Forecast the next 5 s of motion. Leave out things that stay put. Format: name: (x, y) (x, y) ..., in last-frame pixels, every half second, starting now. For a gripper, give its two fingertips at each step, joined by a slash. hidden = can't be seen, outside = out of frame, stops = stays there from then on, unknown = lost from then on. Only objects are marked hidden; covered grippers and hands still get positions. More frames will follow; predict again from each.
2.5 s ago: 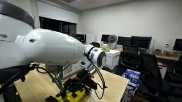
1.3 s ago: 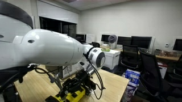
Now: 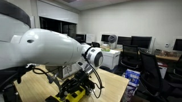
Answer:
grey power plug with cord: (63, 97) (61, 98) (60, 101) (65, 101) (73, 101) (78, 101) stops
gripper: (58, 96)/(60, 98) (59, 96)/(62, 100) (61, 99)/(62, 101) (65, 99)/(66, 101) (72, 101)/outside outside outside (101, 101)/outside (98, 99)/outside (92, 99)/outside (87, 91)/(88, 95)

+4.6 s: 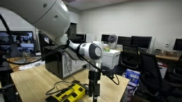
gripper: (91, 98)/outside (88, 90)/(87, 94) (87, 82)/(84, 89) (93, 79)/(88, 88) (82, 86)/(78, 94) (80, 85)/(80, 89) (83, 76)/(80, 79) (84, 70)/(78, 73) (86, 62)/(77, 65) (85, 59)/(74, 61) (80, 57)/(68, 58)

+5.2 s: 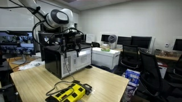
gripper: (78, 57)/(67, 58) (71, 55)/(63, 56) (66, 55)/(61, 54) (65, 56)/(60, 55) (65, 58)/(60, 58) (66, 57)/(61, 57) (69, 56)/(64, 55) (67, 58)/(61, 56) (68, 57)/(62, 55) (64, 50)/(60, 49) (61, 49)/(57, 48)

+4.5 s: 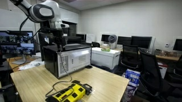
gripper: (64, 50)/(59, 49) (61, 49)/(58, 48) (72, 56)/(68, 52) (76, 70)/(71, 64) (78, 87)/(73, 78) outside/(75, 92) outside/(79, 99) outside/(80, 100) outside outside outside

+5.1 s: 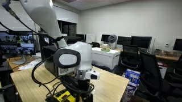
grey power plug with cord: (79, 101) (79, 101) (79, 101) (80, 100) (78, 87) (68, 80) (62, 85) (63, 88) (63, 92) (63, 94) (63, 95)
gripper: outside outside outside outside (78, 90)/(76, 89) (66, 80)/(64, 79) (60, 85)/(57, 84) (61, 89)/(58, 87) (64, 90)/(61, 89) (64, 92)/(61, 91) (63, 93)/(60, 92)

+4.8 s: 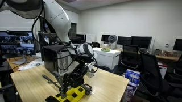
grey power plug with cord: (63, 95) (64, 96) (64, 97) (65, 98) stops
gripper: (63, 93)/(60, 91) (63, 94)/(60, 93) (63, 95)/(60, 94) (65, 96)/(62, 94) (65, 96)/(62, 95) (64, 96)/(62, 95) (65, 96)/(63, 95) (65, 98)/(62, 96) stops

